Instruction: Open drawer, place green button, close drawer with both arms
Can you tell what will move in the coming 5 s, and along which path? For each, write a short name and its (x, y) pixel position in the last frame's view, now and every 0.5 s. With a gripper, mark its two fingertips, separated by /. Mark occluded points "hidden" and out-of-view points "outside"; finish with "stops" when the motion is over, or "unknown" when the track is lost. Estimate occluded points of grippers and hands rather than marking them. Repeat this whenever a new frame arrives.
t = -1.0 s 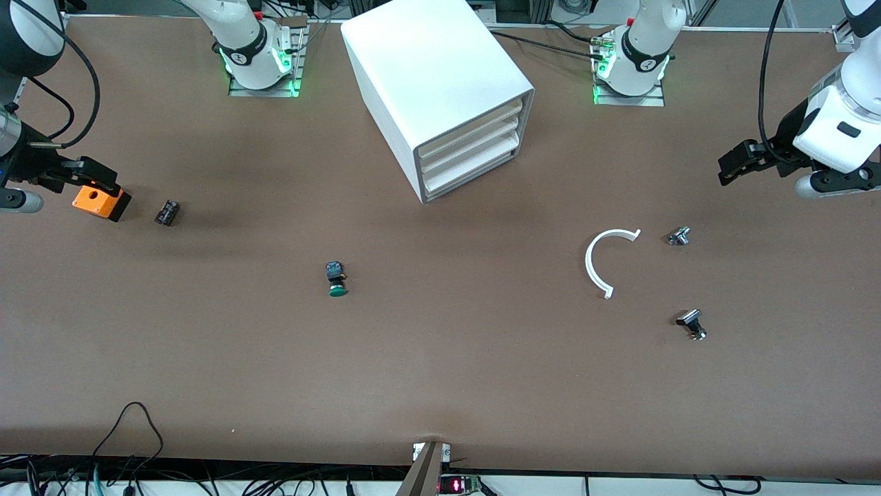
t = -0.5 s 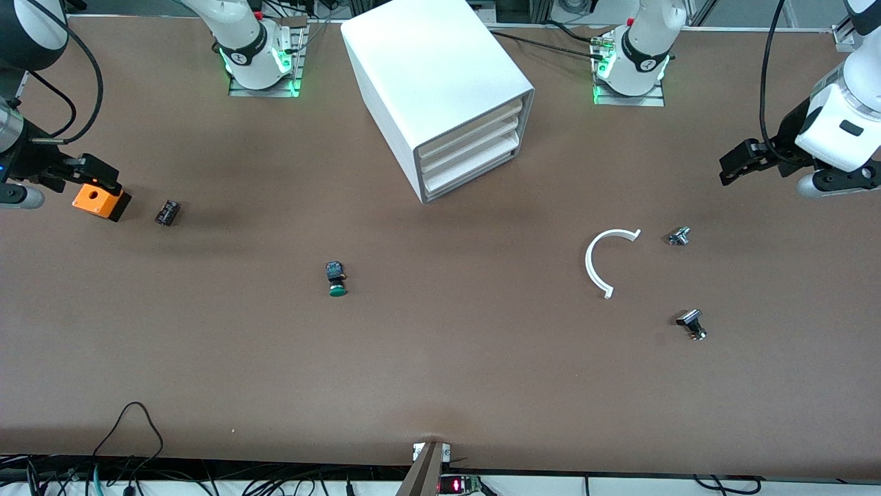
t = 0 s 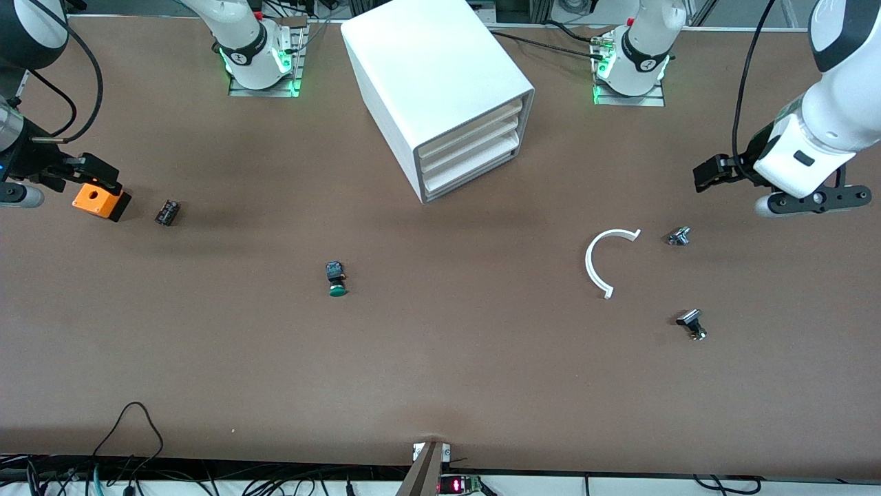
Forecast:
green push button: (336, 278) (336, 278) (336, 278) (336, 278) (336, 278) (336, 278) (336, 279) (334, 288) (333, 297) (332, 306) (421, 270)
white drawer: (442, 135) (442, 135) (442, 135) (442, 135) (442, 135) (442, 135) (442, 136) (456, 151) (469, 166) (483, 182) (483, 182)
robot's left gripper: (698, 187)/(750, 182) (662, 184)/(712, 182) (593, 195)/(636, 198) (505, 205)/(537, 203) (455, 191)/(483, 188) (445, 175)/(472, 172) (449, 170)/(468, 171) (478, 208)/(491, 209) (489, 223)/(501, 224) (527, 260)/(553, 262) (620, 259)/(656, 268)
robot's right gripper: (66, 188)/(117, 191) (108, 200)/(154, 200) (195, 241)/(240, 234) (268, 268)/(309, 257) (301, 285)/(337, 270) (310, 290)/(345, 275) (310, 286)/(344, 272) (320, 285)/(337, 278) (321, 290)/(336, 284) (323, 306)/(340, 298) (414, 276)/(426, 261)

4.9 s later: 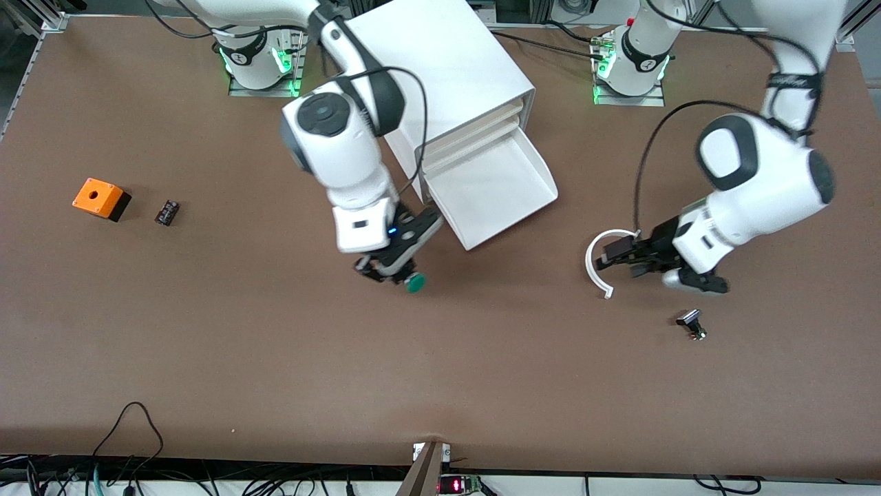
green push button: (407, 277) (475, 240) (482, 204) (484, 203) (485, 201) (487, 200) (487, 200) (487, 200) (487, 200) (465, 168) hidden
white drawer: (483, 182) (483, 182) (483, 182) (483, 182) (483, 182) (483, 182) (483, 182) (483, 182) (482, 181) (456, 151) (442, 135)
robot's left gripper: (599, 267)/(631, 274) (709, 209)/(758, 220) (732, 194)/(786, 203) (731, 193)/(785, 202) (730, 193)/(784, 202) (722, 193)/(776, 203) (651, 216)/(695, 227) (546, 258)/(582, 254) (506, 241)/(539, 232) (476, 195)/(508, 186) (463, 171)/(496, 165)
robot's right gripper: (395, 282)/(409, 268) (467, 248)/(471, 232) (475, 217)/(472, 202) (485, 202)/(481, 187) (485, 208)/(480, 191) (490, 219)/(486, 185) (420, 264)/(436, 226) (315, 284)/(362, 261) (193, 247)/(246, 252) (77, 234)/(120, 252) (53, 219)/(103, 221)

